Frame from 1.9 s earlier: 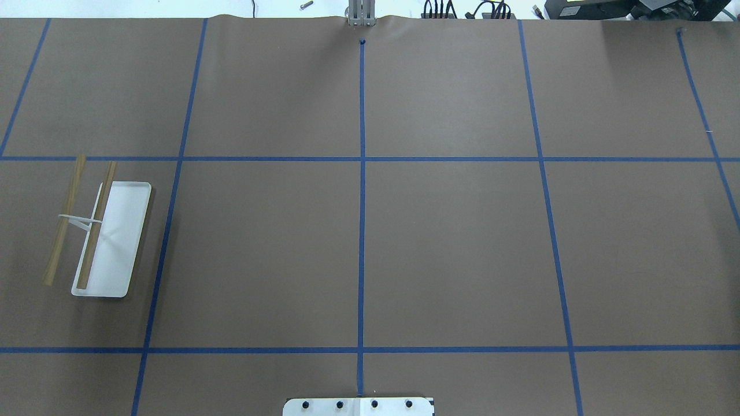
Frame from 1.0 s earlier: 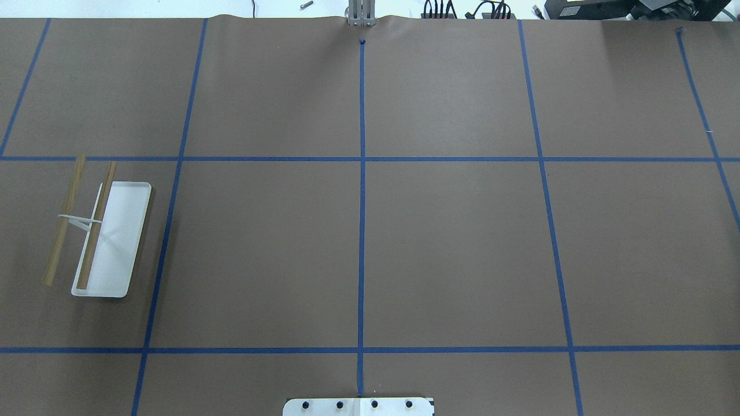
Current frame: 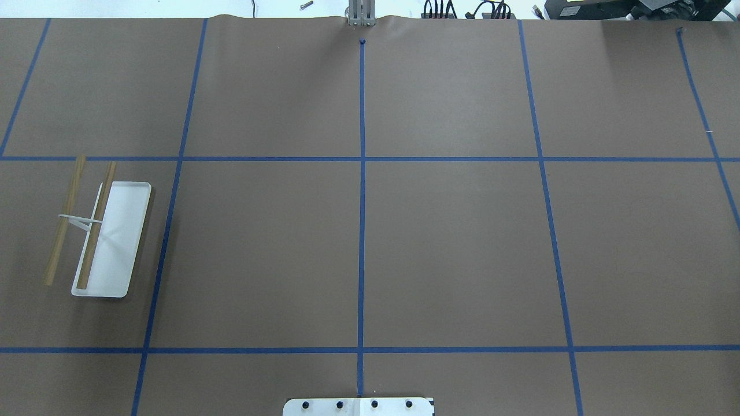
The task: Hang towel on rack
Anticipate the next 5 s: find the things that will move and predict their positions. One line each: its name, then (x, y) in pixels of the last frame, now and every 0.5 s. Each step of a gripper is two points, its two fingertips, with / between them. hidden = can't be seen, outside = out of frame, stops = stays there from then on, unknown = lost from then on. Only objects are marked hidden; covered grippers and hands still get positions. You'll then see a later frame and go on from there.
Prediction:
blue towel: hidden hidden hidden hidden hidden (663, 82) (554, 89) (483, 121) (444, 146) (430, 156) (427, 160)
robot's left gripper: outside outside outside outside outside (42, 70)/(83, 53) (169, 79)/(211, 52) (252, 95)/(290, 57) (322, 123)/(359, 81) (364, 142)/(401, 98) (382, 146)/(420, 103)
robot's right gripper: outside outside outside outside outside (684, 61)/(685, 61) (562, 66)/(563, 65) (489, 108)/(490, 108) (445, 136)/(446, 135) (433, 142)/(434, 141) (429, 145)/(430, 145)

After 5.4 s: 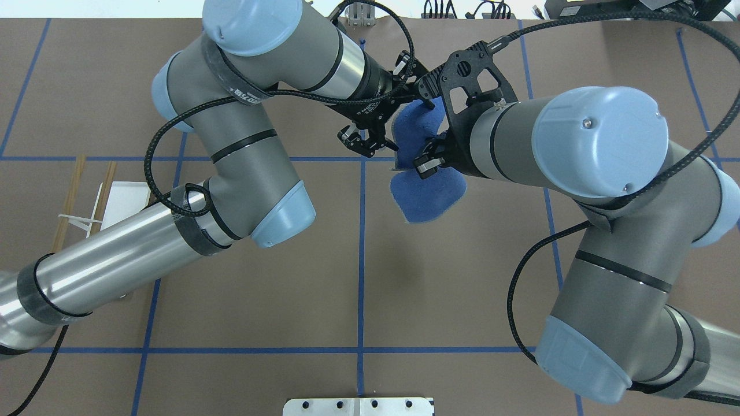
blue towel: (427, 162) (430, 168) (422, 165) (394, 149) (341, 152) (259, 165) (169, 196) (98, 225) (79, 222) stops
robot's left gripper: (392, 147)/(429, 104) (409, 136)/(424, 119) (414, 126)/(415, 125) (400, 111)/(401, 110) (335, 109)/(335, 107) (239, 120)/(240, 119) (134, 158)/(135, 158) (35, 204)/(36, 203) (3, 213)/(4, 212) outside/(5, 207) outside
robot's right gripper: (429, 145)/(431, 145) (434, 147)/(436, 146) (441, 153)/(443, 152) (452, 164)/(492, 139) (527, 126)/(577, 106) (599, 106)/(645, 99) (661, 96)/(705, 91) (685, 93)/(728, 90) (698, 97)/outside (702, 96)/outside (705, 96)/outside

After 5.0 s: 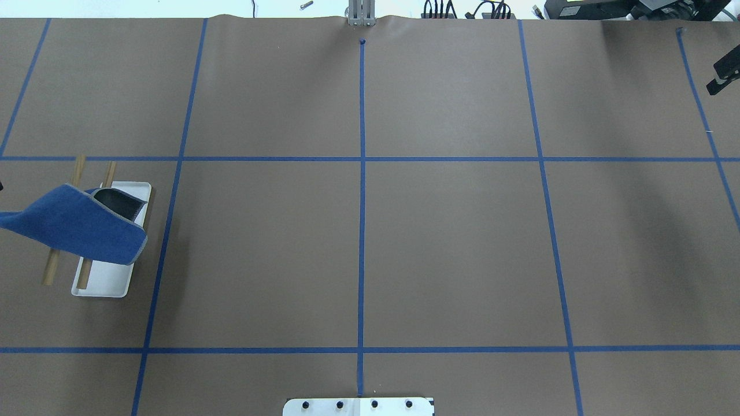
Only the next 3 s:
robot's right gripper: (704, 96)/outside (713, 103)/outside (737, 118)/outside outside outside outside outside

